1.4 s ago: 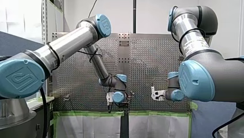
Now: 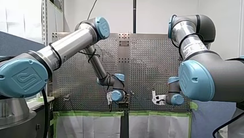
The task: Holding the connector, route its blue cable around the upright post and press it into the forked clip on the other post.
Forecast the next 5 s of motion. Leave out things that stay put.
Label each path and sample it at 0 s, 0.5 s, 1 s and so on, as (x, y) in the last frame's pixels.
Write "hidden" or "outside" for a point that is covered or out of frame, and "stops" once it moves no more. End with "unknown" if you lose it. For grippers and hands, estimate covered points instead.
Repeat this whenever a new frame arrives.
robot's left gripper: (125, 95) (126, 97) (126, 99) (126, 94) (125, 94) (125, 95) (124, 94) (123, 92) (124, 92) (125, 93) (130, 97)
robot's right gripper: (158, 99) (158, 98) (159, 98) (160, 98) (159, 97) (158, 96) (158, 93) (159, 91) stops

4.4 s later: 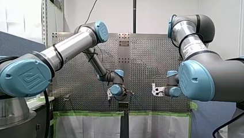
robot's left gripper: (125, 93) (129, 97) (130, 97) (131, 96) (131, 96) (131, 96) (131, 89) (130, 82) (125, 77) (122, 73) (115, 69)

